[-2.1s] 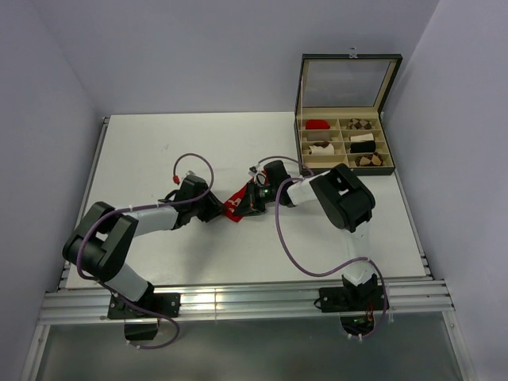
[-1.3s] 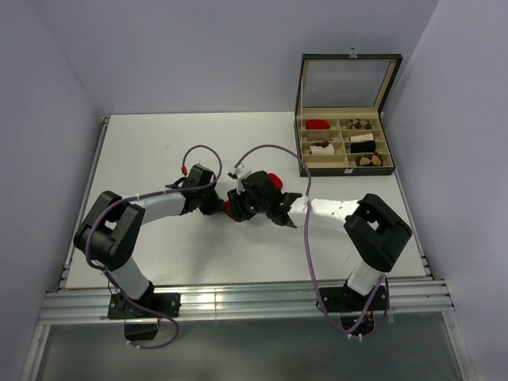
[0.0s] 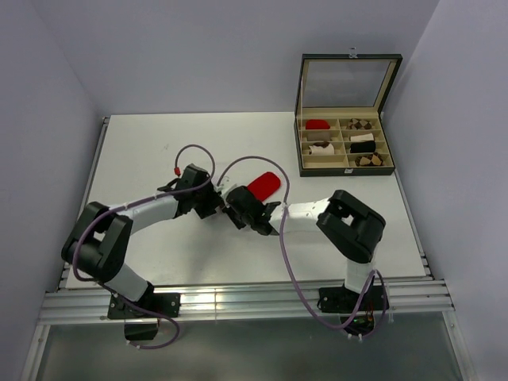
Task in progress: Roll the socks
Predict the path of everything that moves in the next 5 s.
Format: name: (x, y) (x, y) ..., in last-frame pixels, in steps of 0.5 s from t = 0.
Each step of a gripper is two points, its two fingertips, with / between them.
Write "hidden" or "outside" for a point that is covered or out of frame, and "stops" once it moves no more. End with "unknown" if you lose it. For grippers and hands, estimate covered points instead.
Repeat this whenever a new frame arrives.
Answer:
red sock with white pattern: (252, 194) (256, 196) (259, 197) (261, 198) (263, 198) (265, 198) (267, 198) (268, 199) (269, 199) stops
robot's left gripper: (215, 211)/(225, 203) (214, 207)/(225, 196) (226, 214)/(237, 206) (232, 209)/(239, 204) (239, 206)/(241, 204) (240, 207)/(242, 206) (240, 207)/(242, 206) (231, 205)/(243, 198) (236, 206)/(247, 199) (241, 212)/(252, 205) (246, 209)/(253, 205)
robot's right gripper: (235, 215)/(235, 215) (247, 214)/(247, 214) (249, 215)/(249, 215) (251, 214)/(251, 214) (253, 211)/(257, 211) (243, 212)/(249, 207) (247, 217)/(249, 215) (255, 212)/(255, 212) (261, 215)/(261, 215) stops

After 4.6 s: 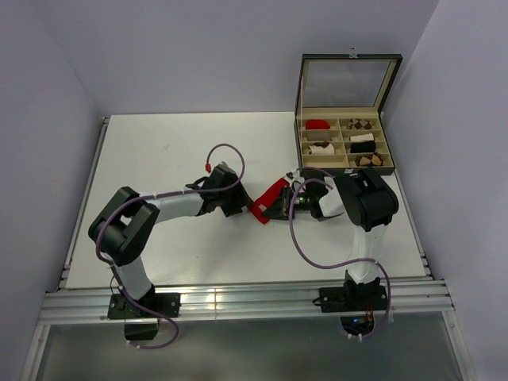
red sock with white pattern: (271, 199) (272, 199) (273, 198) (274, 197) (274, 197) (270, 197) (259, 199) (250, 200) (252, 201) (254, 203) (257, 202)
robot's left gripper: (242, 210)/(253, 203) (248, 208)/(253, 205) (252, 206)/(255, 204) (252, 205)/(255, 204) (252, 205)/(255, 204) (245, 201)/(250, 199) (222, 203)/(235, 195) (219, 212)/(231, 204) (225, 211)/(235, 204) (235, 208)/(236, 208) (238, 207)/(238, 207)
robot's right gripper: (262, 215)/(262, 215) (262, 215)/(262, 215) (263, 209)/(269, 210) (256, 212)/(263, 208) (257, 214)/(264, 210) (257, 208)/(258, 207) (239, 212)/(239, 212) (239, 214)/(239, 214) (241, 216)/(241, 216) (243, 215)/(243, 215) (239, 208)/(247, 205)

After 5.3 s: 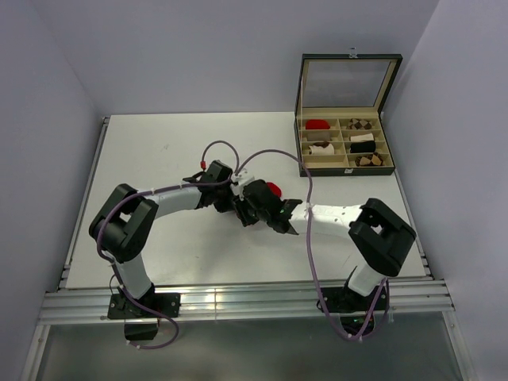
red sock with white pattern: (258, 202) (260, 203) (260, 202) (260, 201) (264, 201) (265, 201) (266, 201) (269, 202) (270, 202) (267, 203) (263, 204)
robot's left gripper: (238, 207)/(239, 207) (239, 208)/(239, 207) (237, 207)/(240, 206) (233, 205)/(244, 197) (237, 207)/(247, 199) (242, 206)/(252, 199) (246, 207)/(253, 202) (251, 206)/(255, 204) (251, 206)/(255, 204) (247, 207)/(250, 205) (244, 206)/(247, 205)
robot's right gripper: (238, 214)/(246, 209) (240, 222)/(247, 216) (247, 217)/(247, 217) (253, 212)/(253, 212) (258, 215)/(259, 215) (259, 215)/(259, 215) (259, 215)/(259, 215) (261, 213)/(264, 214) (273, 202)/(276, 203) (269, 191)/(273, 193) (260, 199)/(265, 198)

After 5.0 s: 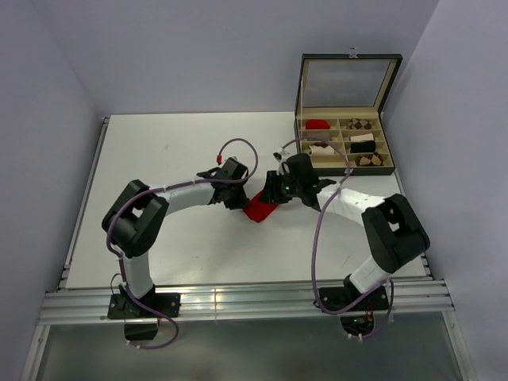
red sock with white pattern: (263, 204) (260, 205) (260, 202) (260, 202) (260, 202) (260, 202) (259, 202) (253, 205) stops
robot's left gripper: (244, 207)/(247, 205) (244, 206)/(248, 205) (236, 211)/(251, 204) (241, 211)/(251, 205) (247, 208)/(251, 206) (248, 207)/(252, 205) (248, 207)/(252, 205) (228, 209)/(244, 201) (229, 213)/(243, 204) (240, 208)/(242, 206) (241, 206)/(244, 204)
robot's right gripper: (258, 199)/(264, 199) (259, 213)/(259, 213) (266, 213)/(266, 213) (265, 213)/(265, 213) (264, 211)/(269, 210) (254, 213)/(263, 207) (258, 217)/(264, 214) (252, 216)/(252, 216) (248, 218)/(248, 218) (249, 215)/(250, 215) (244, 209)/(254, 203)

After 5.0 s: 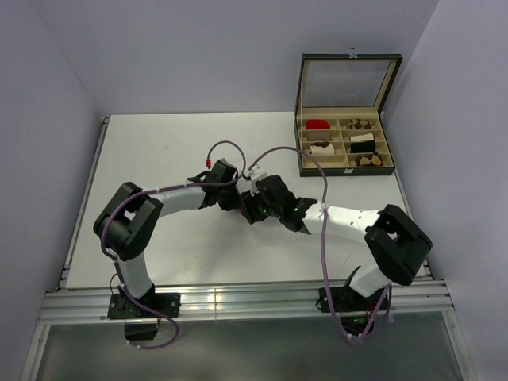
red sock with white pattern: (254, 204) (256, 203) (255, 203) (250, 202) (244, 203) (246, 203) (249, 202) hidden (250, 201) (244, 205) (242, 209)
robot's left gripper: (241, 206)/(244, 204) (241, 206)/(244, 204) (241, 205)/(244, 203) (229, 203)/(244, 195) (225, 211)/(237, 203) (234, 207)/(239, 204) (238, 203)/(243, 201) (239, 204)/(243, 201) (236, 205)/(244, 201) (229, 211)/(243, 204) (228, 213)/(239, 206)
robot's right gripper: (243, 211)/(253, 204) (242, 221)/(252, 212) (250, 214)/(250, 214) (248, 212)/(248, 212) (245, 213)/(245, 213) (246, 212)/(248, 212) (242, 212)/(251, 205) (241, 210)/(251, 202) (246, 208)/(246, 208) (244, 211)/(244, 211) (242, 215)/(242, 215)

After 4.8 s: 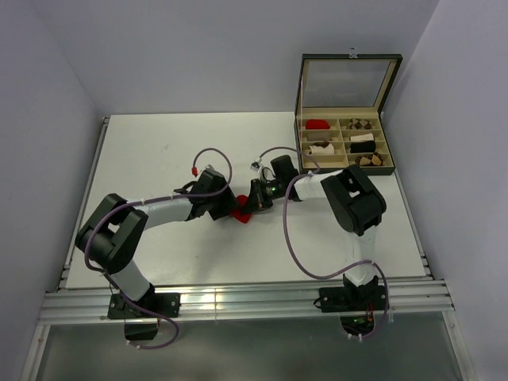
robot's left gripper: (228, 213)/(240, 206) (230, 211)/(236, 207) (235, 208)/(241, 204) (235, 208)/(242, 205) (233, 208)/(244, 202) (225, 211)/(239, 203) (224, 212)/(237, 203) (235, 207)/(242, 203) (237, 205)/(244, 202) (237, 205)/(245, 202) (231, 203)/(245, 197)
robot's right gripper: (242, 214)/(242, 214) (242, 215)/(242, 215) (242, 215)/(251, 209) (241, 221)/(250, 212) (244, 217)/(244, 217) (245, 217)/(246, 217) (245, 218)/(245, 218) (249, 216)/(255, 214) (243, 212)/(253, 204) (245, 214)/(253, 207) (246, 210)/(246, 210)

